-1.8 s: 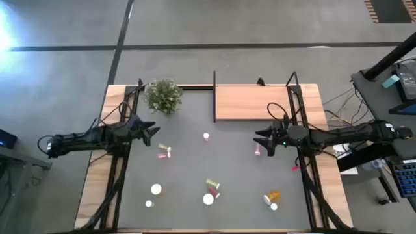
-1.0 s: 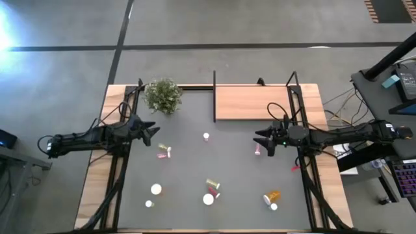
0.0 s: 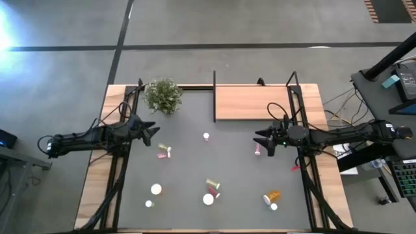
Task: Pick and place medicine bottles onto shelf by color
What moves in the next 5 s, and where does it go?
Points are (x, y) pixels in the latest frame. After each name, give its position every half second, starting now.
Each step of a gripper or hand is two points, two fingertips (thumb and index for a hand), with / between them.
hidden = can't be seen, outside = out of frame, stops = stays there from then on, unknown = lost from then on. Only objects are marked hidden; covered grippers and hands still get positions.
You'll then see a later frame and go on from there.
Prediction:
robot's right gripper: (253, 139)/(255, 133) (253, 138)/(254, 132) (253, 137)/(254, 131) (253, 133)/(253, 129) (249, 125)/(250, 119) (247, 116)/(253, 113) (255, 124)/(264, 124) (262, 125)/(272, 125) (270, 132)/(279, 134) (269, 142)/(278, 147) (266, 141)/(277, 147)

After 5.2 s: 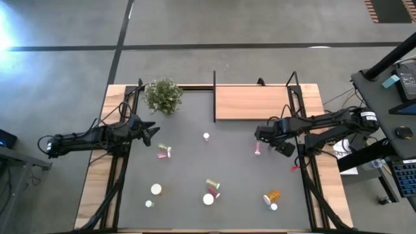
purple bottle with white cap: (271, 146) (271, 146) (271, 145) (270, 135) (270, 119) (264, 105) (252, 95) (239, 90) (233, 91) stops
gloved human hand: outside outside outside outside outside outside outside (239, 231)/(237, 220) (233, 231)/(231, 220) (230, 229)/(227, 218) (228, 225)/(224, 215)
robot's right gripper: (263, 142)/(274, 149) (266, 144)/(272, 148) (267, 145)/(271, 147) (268, 136)/(271, 138) (269, 119)/(273, 121) (262, 105)/(266, 105) (250, 93)/(254, 94) (237, 91)/(241, 91) (232, 90)/(235, 92) stops

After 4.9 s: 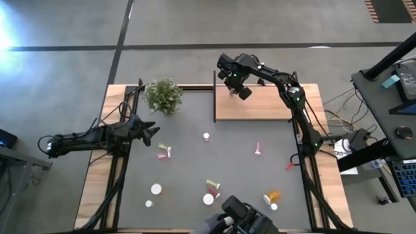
robot's right gripper: (231, 90)/(233, 93) (231, 91)/(234, 94) (233, 83)/(240, 90) (248, 67)/(259, 71) (260, 78)/(273, 77) (265, 103)/(278, 101) (258, 127)/(270, 124) (236, 140)/(248, 137) (222, 145)/(232, 142) (217, 141)/(227, 137) (211, 139)/(220, 134)

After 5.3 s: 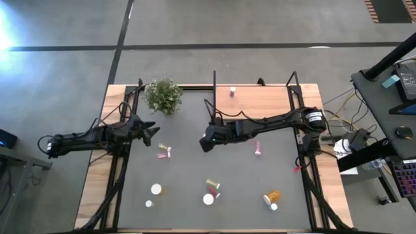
robot's right gripper: (206, 138)/(215, 133) (202, 138)/(210, 133) (201, 138)/(208, 133) (202, 137)/(207, 134) (204, 135)/(209, 132) (205, 136)/(210, 133) (204, 136)/(209, 133) (205, 137)/(209, 135) (209, 133)/(213, 131) (233, 124)/(237, 123) (253, 123)/(257, 123)

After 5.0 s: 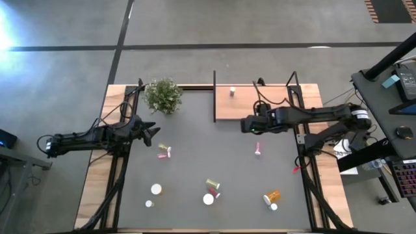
robot's right gripper: (253, 123)/(257, 123) (258, 115)/(263, 115) (259, 102)/(264, 103) (256, 93)/(260, 94) (248, 90)/(252, 91) (246, 90)/(250, 90) (246, 89)/(250, 90) (245, 87)/(253, 89) (245, 87)/(258, 88) (249, 96)/(262, 96) (239, 126)/(252, 123)

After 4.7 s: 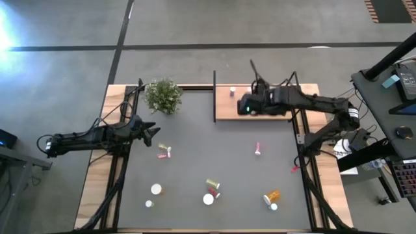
robot's right gripper: (247, 106)/(261, 105) (235, 138)/(248, 133) (238, 155)/(251, 155) (251, 155)/(264, 156) (252, 176)/(264, 177) (262, 197)/(274, 202) (263, 204)/(275, 210) (266, 206)/(278, 212) (270, 203)/(281, 209) (270, 205)/(277, 209) (270, 208)/(275, 211)

